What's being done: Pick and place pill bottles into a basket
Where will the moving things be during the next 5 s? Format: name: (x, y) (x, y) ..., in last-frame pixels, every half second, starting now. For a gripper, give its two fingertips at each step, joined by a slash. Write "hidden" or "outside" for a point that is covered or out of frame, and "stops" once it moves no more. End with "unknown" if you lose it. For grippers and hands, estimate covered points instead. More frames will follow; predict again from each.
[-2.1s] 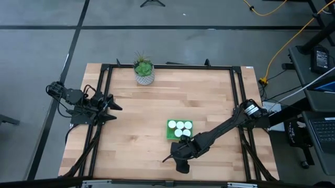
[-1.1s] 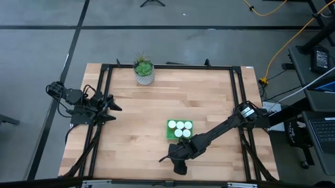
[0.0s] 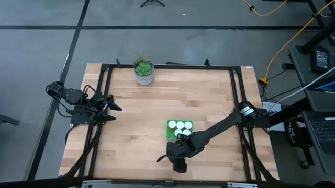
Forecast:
robot's left gripper: (122, 111)/(116, 119) (122, 111)/(116, 119) (122, 111)/(116, 119) (122, 111)/(116, 119) (122, 111)/(116, 119) (122, 111)/(115, 119) (121, 111)/(115, 119) (121, 112)/(114, 120) (121, 112)/(114, 120) (109, 94)/(103, 103) (105, 83)/(102, 91)
robot's right gripper: (175, 160)/(176, 152) (171, 144)/(172, 136) (170, 135)/(170, 127) (170, 136)/(170, 128) (170, 136)/(170, 129) (170, 137)/(170, 129) (170, 138)/(170, 130) (170, 137)/(170, 127) (162, 133)/(162, 122) (173, 119)/(173, 108) (207, 95)/(208, 86)

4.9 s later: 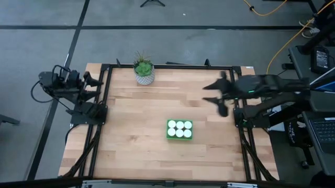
robot's left gripper: (104, 84)/(101, 93) (107, 79)/(107, 87) (106, 76)/(107, 83) (106, 76)/(107, 83) (107, 79)/(107, 86) (105, 75)/(107, 83) (105, 75)/(108, 82) (107, 80)/(109, 88) (107, 81)/(108, 88) (117, 103)/(113, 113) (128, 119)/(122, 127)
robot's right gripper: (200, 99)/(201, 90) (217, 100)/(218, 90) (218, 107)/(217, 98) (210, 109)/(210, 100) (208, 117)/(207, 108) (210, 119)/(208, 109) (211, 115)/(210, 104) stops

